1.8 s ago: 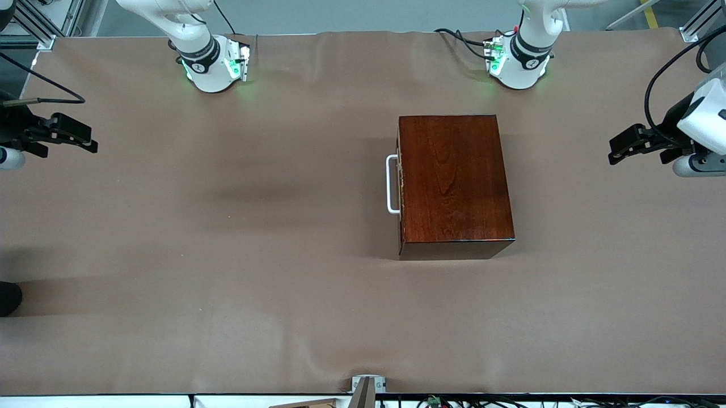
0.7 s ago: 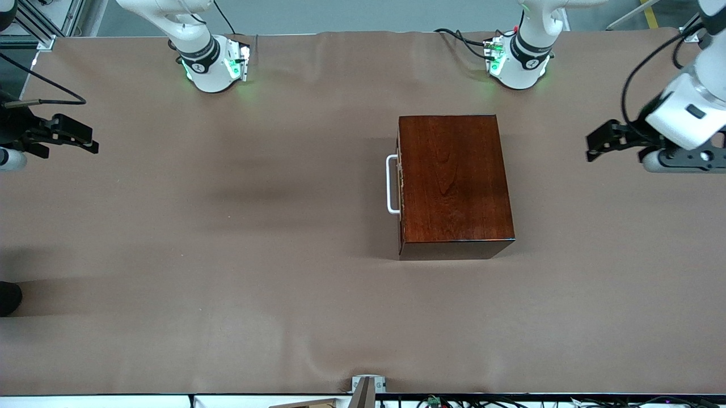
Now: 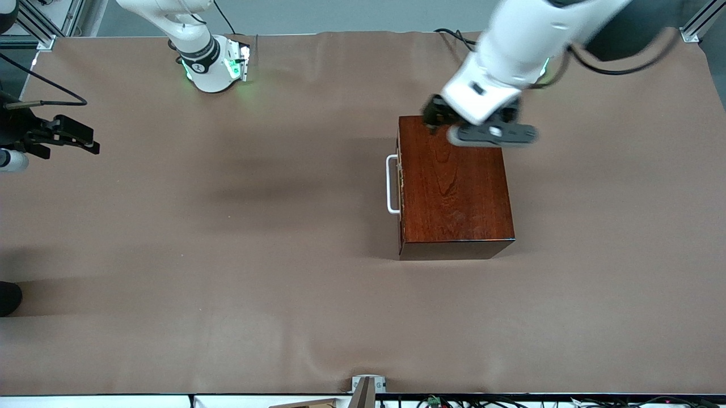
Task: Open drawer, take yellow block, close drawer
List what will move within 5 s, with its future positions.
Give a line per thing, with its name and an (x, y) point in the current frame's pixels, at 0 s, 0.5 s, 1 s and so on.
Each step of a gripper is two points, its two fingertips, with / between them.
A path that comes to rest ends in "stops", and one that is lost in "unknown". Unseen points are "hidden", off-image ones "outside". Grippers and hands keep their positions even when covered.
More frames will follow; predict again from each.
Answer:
wooden drawer with white handle: (440, 186) (440, 186) (440, 186) (440, 186) (440, 186) (440, 186) (440, 186) (432, 186) (418, 186) (405, 186) (394, 186)
robot's left gripper: (431, 131)/(475, 133) (361, 104)/(403, 112) (347, 115)/(386, 122) (350, 151)/(385, 156) (354, 167)/(386, 171) (359, 174)/(390, 177) (363, 180)/(393, 180) (351, 183)/(382, 182) (338, 183)/(369, 184) (322, 180)/(353, 183) (308, 179)/(340, 182)
robot's right gripper: (51, 154)/(97, 150) (52, 155)/(98, 150) (52, 155)/(98, 150) (52, 155)/(98, 150) (52, 155)/(98, 150) (54, 156)/(99, 151) (55, 157)/(100, 152) (48, 161)/(93, 157) (42, 160)/(87, 157) (79, 183)/(118, 180) (115, 210)/(151, 206)

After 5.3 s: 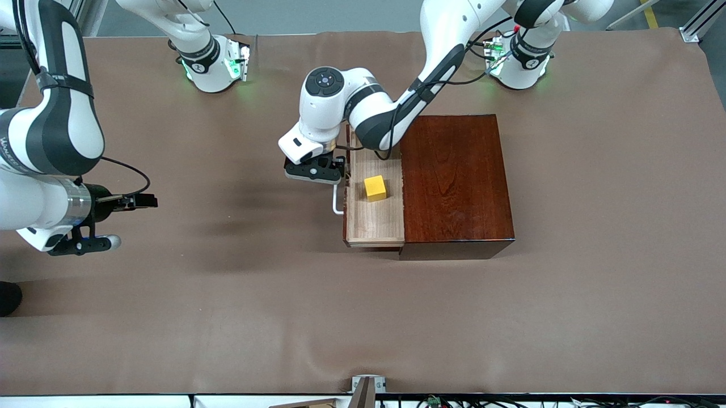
yellow block: (375, 188) (375, 188) (375, 188) (375, 188) (375, 188) (375, 188) (375, 188) (375, 188) (375, 188) (375, 188) (361, 194)
robot's left gripper: (297, 176)/(329, 180) (298, 177)/(332, 180) (385, 153)/(430, 152) (497, 162)/(548, 167) (541, 162)/(592, 170) (573, 163)/(625, 174) (597, 175)/(648, 187) (594, 175)/(644, 187) (580, 178)/(629, 191) stops
robot's right gripper: (119, 207)/(155, 202) (111, 209)/(148, 205) (117, 210)/(154, 205) (151, 215)/(190, 204) (186, 221)/(223, 205) (236, 222)/(266, 195) (320, 211)/(337, 178) (355, 210)/(360, 178) (372, 203)/(374, 172) (373, 203)/(375, 172) (375, 199)/(376, 181)

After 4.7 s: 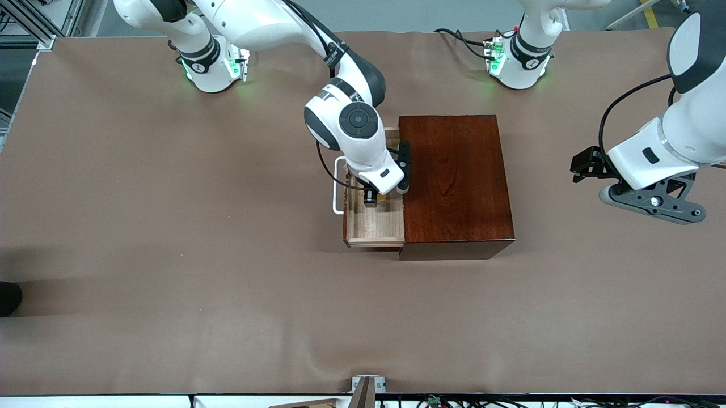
yellow block: (375, 188) (352, 197) (328, 206) (248, 239) (163, 258) (138, 258) (149, 262) (162, 264) stops
robot's left gripper: (578, 179)/(626, 193) (577, 179)/(626, 193) (577, 179)/(625, 193) (566, 178)/(613, 192) (520, 163)/(564, 184) (487, 147)/(527, 173) (418, 123)/(450, 153) (336, 121)/(344, 156) (331, 157)/(327, 189) (338, 168)/(335, 199) (342, 172)/(340, 203)
robot's right gripper: (374, 200)/(375, 176) (376, 199)/(377, 181) (344, 196)/(348, 176) (235, 253)/(248, 233) (147, 262)/(165, 248) (123, 254)/(143, 248) (142, 261)/(161, 260) (155, 261)/(173, 262) (158, 261)/(175, 262) (150, 263)/(179, 265) (133, 263)/(164, 265)

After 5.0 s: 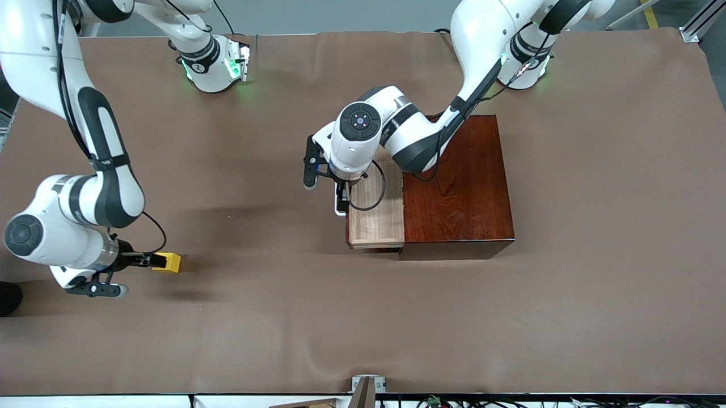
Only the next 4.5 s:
wooden drawer with white handle: (389, 186) (410, 186) (430, 186) (440, 186) stops
robot's left gripper: (342, 172)/(341, 203) (352, 173)/(351, 205) (380, 172)/(379, 204) (399, 172)/(400, 204) (375, 175)/(381, 206) (366, 153)/(392, 177) (469, 152)/(517, 163) (580, 169)/(628, 167) (606, 161)/(653, 158) (602, 168)/(648, 165)
robot's right gripper: (132, 262)/(163, 264) (115, 254)/(148, 256) (100, 230)/(135, 233) (70, 195)/(109, 196) (54, 164)/(98, 165) (74, 146)/(120, 142) (73, 146)/(119, 142) (49, 140)/(97, 139) (45, 141)/(91, 142) (47, 133)/(93, 136)

